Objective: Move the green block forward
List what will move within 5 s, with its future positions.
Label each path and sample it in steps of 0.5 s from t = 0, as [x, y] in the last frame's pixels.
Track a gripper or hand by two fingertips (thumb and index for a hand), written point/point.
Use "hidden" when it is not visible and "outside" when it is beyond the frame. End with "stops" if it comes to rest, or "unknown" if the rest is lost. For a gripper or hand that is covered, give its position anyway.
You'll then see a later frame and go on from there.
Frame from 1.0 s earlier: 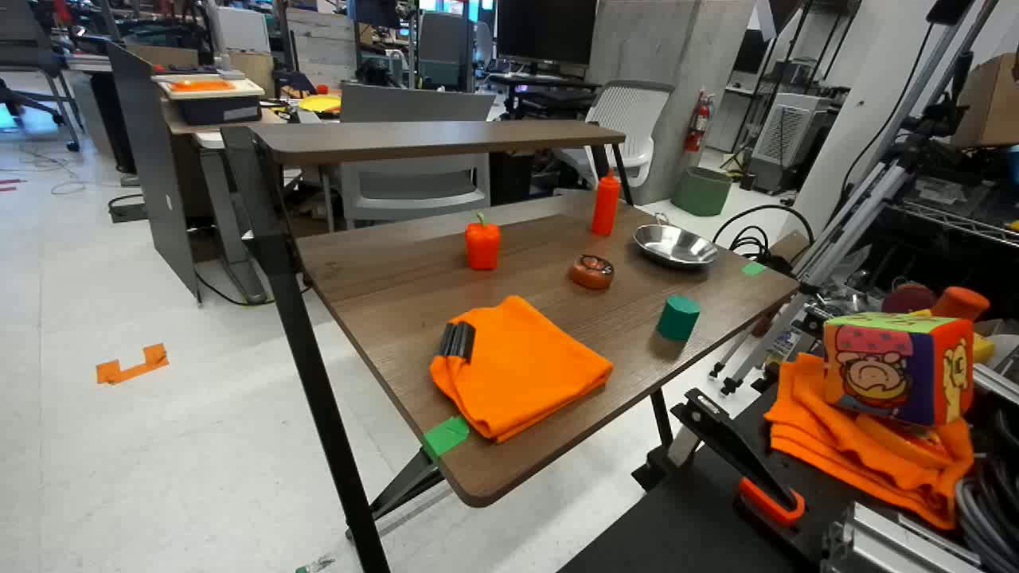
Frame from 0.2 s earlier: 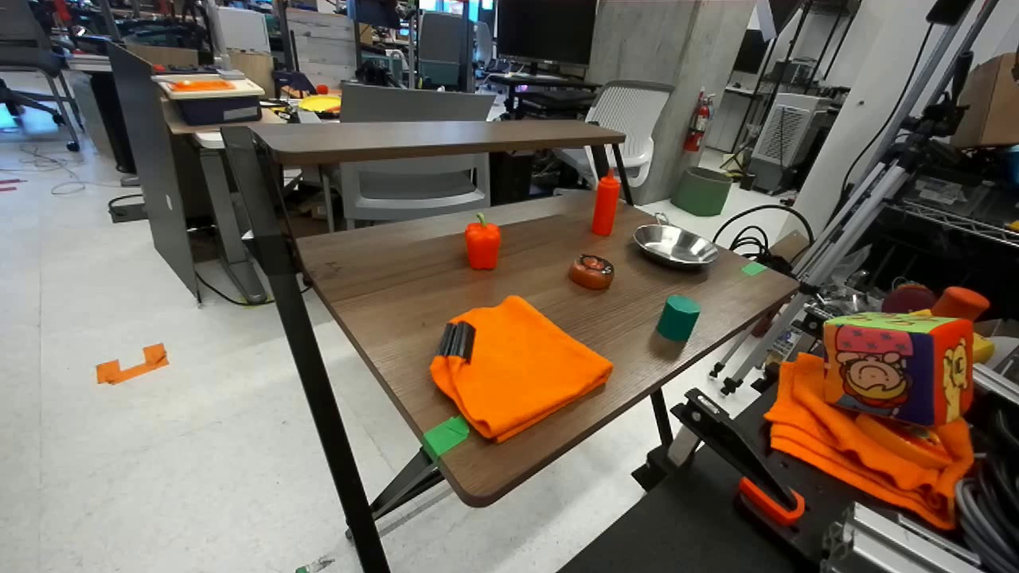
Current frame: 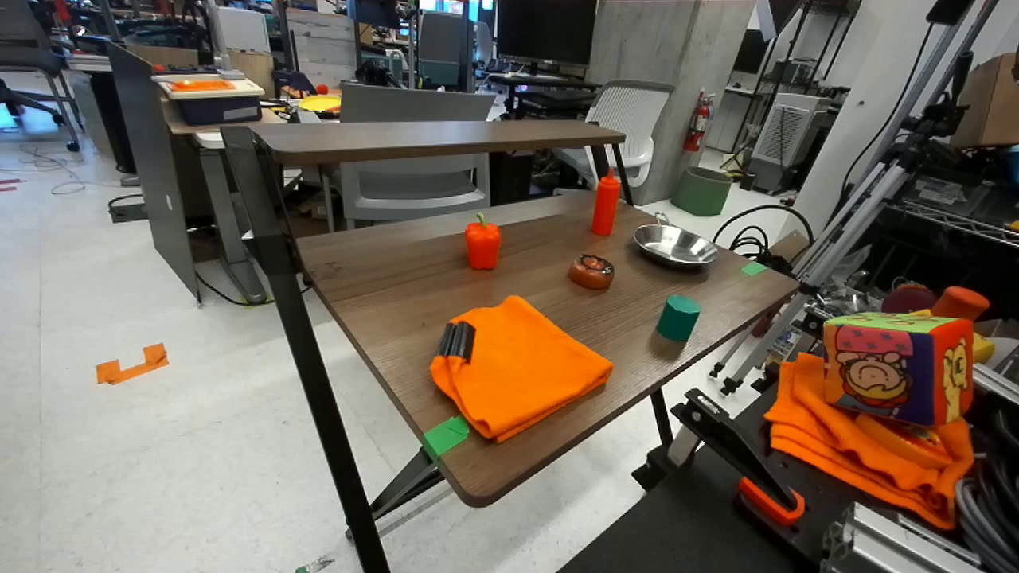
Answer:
green cylindrical block: [678, 318] [678, 318] [678, 318] [678, 318] [678, 318] [679, 318] [679, 317] [673, 293] [652, 221] [619, 175] [566, 184]
human hand: outside outside outside outside outside outside outside outside outside [955, 141]/[915, 172] [888, 191]/[855, 221]
gripper: [943, 21]/outside [906, 61]/[885, 37] [801, 152]/[761, 152] [761, 214]/[720, 229] [726, 255]/[684, 278] [700, 286]/[656, 313] [685, 311]/[654, 332] [686, 308]/[665, 320] [663, 241]/[640, 248] [626, 161]/[602, 164] [572, 188]/[548, 191]

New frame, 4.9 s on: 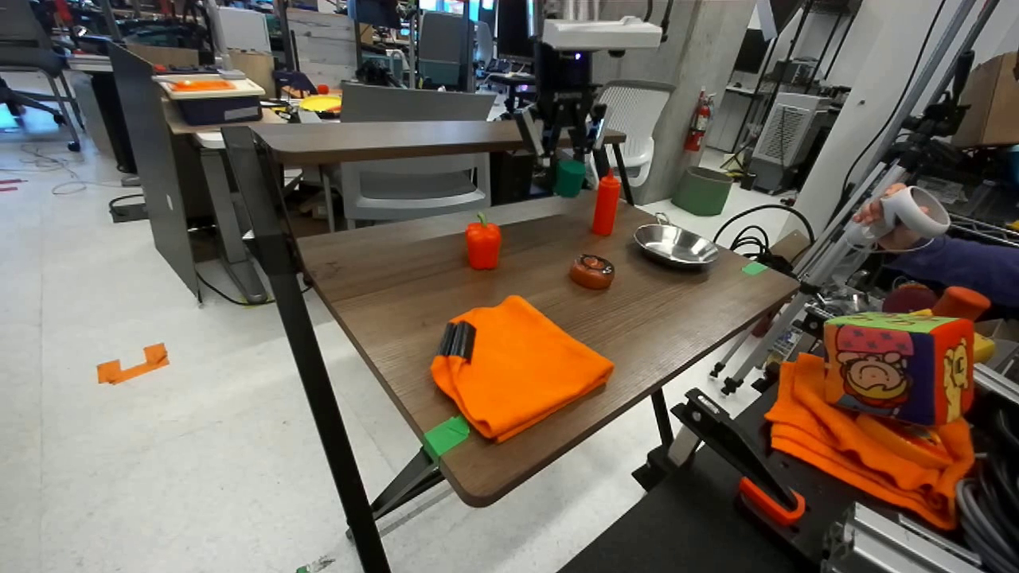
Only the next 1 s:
green cylindrical block: [568, 178] [549, 222] [545, 235]
gripper: [578, 181]/[554, 185] [555, 225]/[532, 230] [555, 219]/[514, 227]

